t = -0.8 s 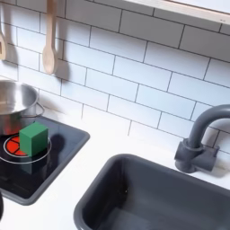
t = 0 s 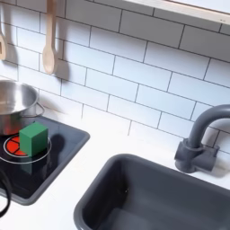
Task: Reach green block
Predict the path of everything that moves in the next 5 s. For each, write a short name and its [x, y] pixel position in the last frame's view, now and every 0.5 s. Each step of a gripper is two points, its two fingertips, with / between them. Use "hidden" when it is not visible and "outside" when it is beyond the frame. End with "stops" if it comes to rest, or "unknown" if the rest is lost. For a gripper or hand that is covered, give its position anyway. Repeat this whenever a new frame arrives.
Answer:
black robot gripper: outside outside outside outside [0, 180]/[11, 196] [0, 163]/[21, 177] [0, 148]/[24, 161] [0, 134]/[26, 146] [1, 129]/[29, 140] [2, 126]/[33, 137] [5, 125]/[38, 136]

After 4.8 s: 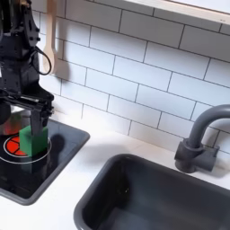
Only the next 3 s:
black robot gripper: [3, 124]/[36, 135] [8, 127]/[41, 138] [13, 131]/[46, 142] [18, 135]/[50, 146] [18, 142]/[50, 152] [18, 147]/[50, 156] [18, 147]/[50, 155]

